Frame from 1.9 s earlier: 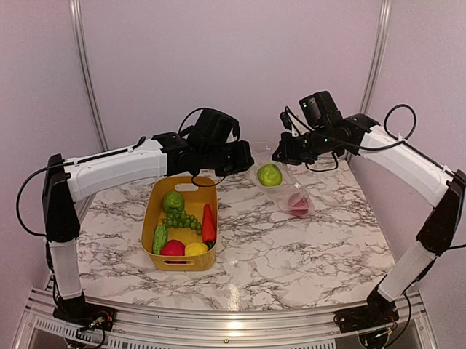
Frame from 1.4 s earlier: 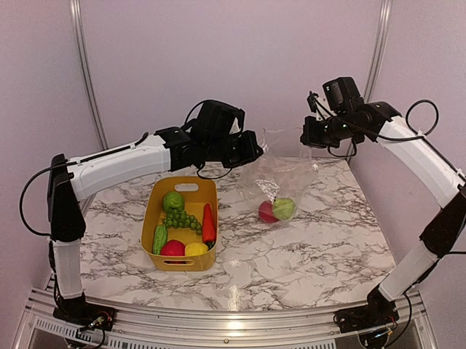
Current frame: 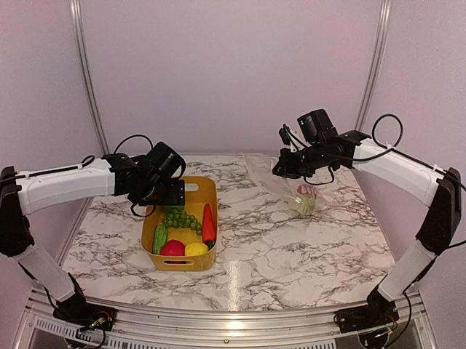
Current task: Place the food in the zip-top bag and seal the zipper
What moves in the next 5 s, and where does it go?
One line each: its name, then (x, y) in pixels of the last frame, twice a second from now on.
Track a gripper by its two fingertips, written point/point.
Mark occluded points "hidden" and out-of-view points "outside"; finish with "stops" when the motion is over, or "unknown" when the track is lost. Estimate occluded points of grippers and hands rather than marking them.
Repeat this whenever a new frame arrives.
clear zip-top bag: (288, 185) (288, 185) (288, 185) (288, 185) (288, 185) (288, 185) (286, 185) (282, 182) (279, 182) stops
light green pear: (303, 204) (303, 204) (303, 204) (303, 205) (302, 205) (302, 205) (299, 206) (293, 210) stops
dark red apple: (307, 194) (307, 194) (307, 194) (306, 194) (306, 195) (306, 195) (303, 197) (295, 201) (295, 202) (294, 202) (290, 202)
round green apple: (173, 202) (173, 202) (173, 202) (177, 191) (193, 177) (231, 174) (260, 161) (265, 165) (272, 178) (274, 185) (272, 186)
robot's left gripper: (155, 197)/(182, 196) (159, 199)/(183, 197) (163, 203)/(185, 201) (166, 200)/(186, 199) (175, 176)/(198, 173) (220, 172)/(239, 169) (249, 170)/(267, 165) (252, 162)/(270, 155) (243, 154)/(270, 145) (228, 164)/(251, 157) (243, 172)/(248, 170)
robot's right gripper: (274, 172)/(274, 172) (273, 171)/(273, 171) (274, 171)/(274, 171) (274, 172)/(274, 172) (272, 172)/(272, 172) (272, 172)/(272, 172) (274, 167)/(274, 167) (276, 154)/(276, 154) stops

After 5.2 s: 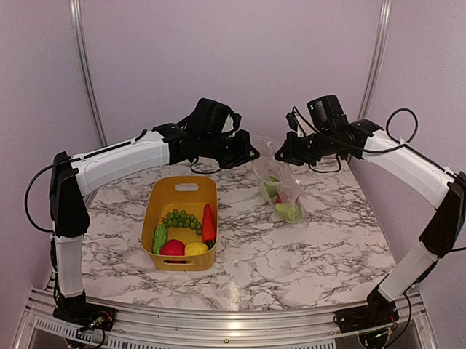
clear zip-top bag: (278, 180) (299, 179) (304, 186) (299, 187) (297, 188) stops
light green pear: (288, 211) (309, 209) (318, 215) (317, 216) (315, 217) (313, 218) stops
dark red apple: (286, 201) (309, 200) (324, 201) (322, 201) (320, 202) (319, 204) stops
round green apple: (270, 187) (296, 184) (306, 191) (302, 191) (300, 191) stops
bunch of green grapes: (182, 221) (182, 221) (182, 221) (182, 221) (182, 221) (183, 222) (186, 217) (185, 216) (186, 217) (191, 215) (199, 178)
robot's left gripper: (258, 156)/(258, 156) (255, 153)/(277, 141) (207, 166)/(234, 162) (165, 206)/(193, 202) (171, 218)/(191, 204) (173, 223)/(187, 213) (186, 205)/(188, 203) (180, 190)/(190, 184) (181, 216)/(195, 209) (191, 215)/(194, 214) (194, 180)/(196, 179)
robot's right gripper: (277, 156)/(277, 156) (315, 117)/(315, 117) (298, 169)/(298, 169) (290, 166)/(290, 166) (289, 167)/(289, 167) (293, 167)/(293, 167) (293, 167)/(294, 167) (289, 167)/(289, 167) stops

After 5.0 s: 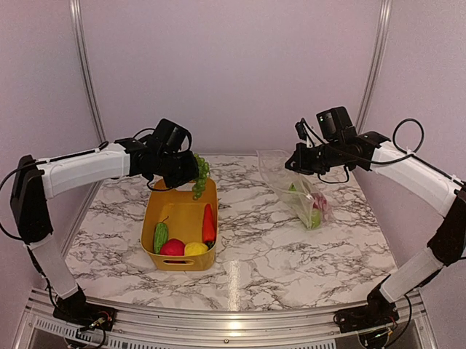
clear zip-top bag: (294, 188) (289, 187) (281, 186) (277, 185) (277, 185) (284, 184) (285, 188) stops
light green pear: (311, 218) (303, 219) (289, 220) (282, 222) (282, 223) (291, 220) (296, 220) stops
dark red apple: (317, 203) (310, 206) (297, 209) (291, 211) (292, 212) (301, 208) (306, 206) stops
round green apple: (298, 191) (292, 193) (281, 195) (274, 199) (274, 201) (284, 200) (287, 202) stops
bunch of green grapes: (199, 174) (240, 138) (261, 141) (270, 178) (275, 196) (285, 195) (289, 198) stops
robot's left gripper: (195, 176)/(197, 175) (234, 135)/(235, 134) (257, 140)/(260, 136) (248, 135)/(265, 118) (199, 113)/(226, 106) (180, 178)/(200, 176) (190, 205)/(204, 203) (199, 207)/(211, 205) (202, 205)/(213, 203) (196, 207)/(210, 204) (202, 217)/(212, 215)
robot's right gripper: (286, 166)/(286, 166) (282, 157)/(282, 157) (282, 150)/(282, 150) (281, 149)/(281, 149) (283, 148)/(283, 148) (313, 127)/(313, 127) (278, 157)/(278, 157) (277, 158)/(277, 158) stops

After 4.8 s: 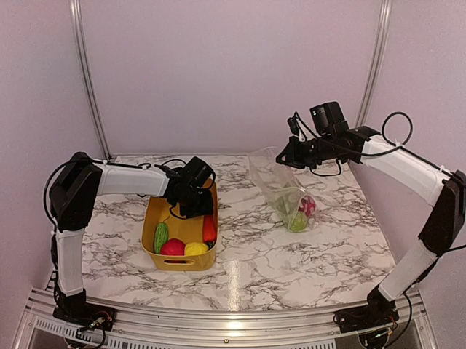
clear zip-top bag: (284, 190) (284, 190) (283, 190) (280, 190) (266, 188) (263, 186) (270, 188) (277, 181) (284, 176) (288, 186) (284, 188)
light green pear: (296, 221) (296, 221) (296, 222) (295, 222) (271, 225) (263, 228) (277, 228) (278, 223) (283, 217) (307, 216) (301, 217)
dark red apple: (306, 207) (306, 207) (306, 207) (304, 207) hidden hidden (285, 216) hidden hidden (309, 202) (306, 203)
round green apple: (287, 203) (287, 203) (286, 204) (284, 204) (260, 206) (254, 205) (270, 203) (271, 201) (276, 199) (292, 199) (289, 200)
bunch of green grapes: (289, 199) (289, 199) (288, 200) (286, 200) (262, 203) (256, 206) (271, 207) (271, 205) (274, 202) (294, 200) (291, 201)
orange carrot with green leaves: (208, 227) (208, 228) (203, 218) (216, 165) (239, 136) (255, 156) (256, 194) (261, 187) (267, 182) (276, 193) (272, 193)
robot's left gripper: (201, 214)/(212, 212) (201, 221)/(211, 219) (197, 204)/(206, 202) (201, 135)/(209, 132) (233, 99)/(241, 97) (243, 115)/(252, 115) (233, 120)/(264, 125) (203, 127)/(234, 124) (169, 158)/(199, 160) (184, 214)/(199, 218) (186, 235)/(199, 242)
robot's right gripper: (277, 160)/(277, 160) (276, 160)/(276, 160) (276, 162)/(276, 162) (273, 162)/(273, 162) (267, 149)/(267, 149) (267, 144)/(267, 144) (267, 144)/(267, 144) (267, 147)/(267, 147) (298, 136)/(298, 136) (281, 158)/(281, 158) (277, 159)/(277, 159)

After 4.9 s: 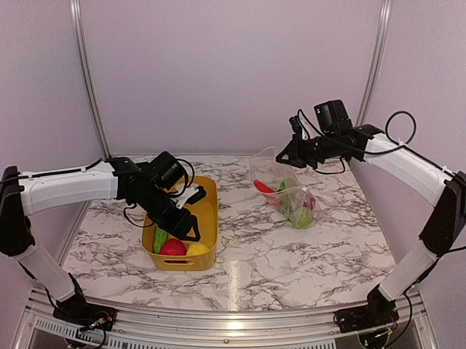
clear zip-top bag: (284, 188) (284, 189) (284, 189) (284, 189) (282, 190) (280, 189) (276, 187) (272, 185) (271, 186) (271, 189) (272, 190)
light green pear: (301, 217) (301, 218) (301, 218) (301, 218) (297, 219) (291, 219) (287, 220) (283, 221) stops
dark red apple: (306, 203) (306, 203) (306, 204) (306, 204) (303, 205) (298, 207) (295, 208) stops
round green apple: (289, 200) (289, 200) (290, 201) (290, 201) (287, 202) (282, 204) (278, 205) (276, 205) stops
bunch of green grapes: (291, 201) (292, 202) (292, 202) (292, 202) (289, 203) (283, 205) (280, 205) (278, 206) stops
orange carrot with green leaves: (272, 193) (272, 194) (272, 194) (272, 194) (268, 193) (264, 191) (261, 190) (258, 188) (257, 188) (256, 193) (256, 193)
yellow lemon: (197, 252) (197, 252) (196, 251) (200, 202) (251, 161) (260, 161) (264, 174) (275, 186) stops
robot's left gripper: (185, 233)/(198, 239) (189, 245)/(204, 256) (189, 240)/(202, 250) (192, 194)/(207, 199) (241, 149)/(254, 148) (246, 156)/(262, 154) (245, 159)/(272, 156) (236, 120)/(262, 116) (178, 156)/(210, 157) (161, 194)/(181, 195) (156, 215)/(175, 216)
robot's right gripper: (277, 159)/(277, 159) (277, 161)/(277, 161) (277, 161)/(277, 161) (277, 161)/(277, 161) (272, 159)/(272, 159) (272, 153)/(272, 153) (270, 147)/(271, 147) (270, 148)/(270, 148) (270, 149)/(270, 149) (270, 157)/(270, 157) (271, 156)/(271, 156)

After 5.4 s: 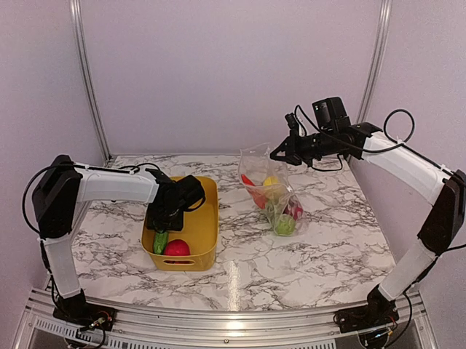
clear zip-top bag: (272, 190) (272, 190) (272, 189) (271, 188) (268, 188) (270, 184) (281, 174) (291, 177) (285, 187) stops
light green pear: (284, 225) (284, 225) (284, 224) (284, 224) (276, 226) (276, 224) (285, 216) (308, 208) (306, 215) stops
dark red apple: (293, 211) (293, 211) (293, 211) (292, 211) (284, 215) (282, 215) hidden (311, 197) (309, 200) stops
round green apple: (276, 209) (276, 209) (276, 208) (274, 208) (267, 209) (267, 208) (274, 202) (295, 195) (291, 202) stops
bunch of green grapes: (277, 209) (277, 209) (278, 209) (276, 208) (268, 210) (268, 210) (274, 204) (297, 196) (292, 202) stops
orange carrot with green leaves: (256, 193) (256, 193) (257, 193) (256, 191) (250, 191) (250, 189) (260, 181) (276, 182) (270, 193) stops
yellow lemon: (273, 188) (273, 188) (273, 187) (273, 187) (267, 188) (267, 188) (275, 182) (290, 175) (284, 183) stops
green cucumber: (160, 238) (167, 232) (189, 192) (222, 143) (250, 159) (261, 181) (271, 174) (286, 177) (282, 190) stops
robot's left gripper: (155, 224)/(171, 225) (161, 229)/(172, 230) (185, 180)/(197, 179) (218, 124)/(229, 122) (251, 128)/(262, 128) (235, 118)/(265, 118) (200, 117)/(230, 115) (180, 158)/(211, 159) (173, 181)/(201, 189) (173, 214)/(194, 223) (165, 231)/(188, 241)
robot's right gripper: (271, 156)/(271, 156) (271, 156)/(271, 156) (271, 156)/(271, 156) (271, 152)/(271, 152) (271, 144)/(271, 144) (271, 145)/(271, 145) (294, 126)/(294, 127) (285, 159)/(285, 159) (277, 160)/(277, 160) stops

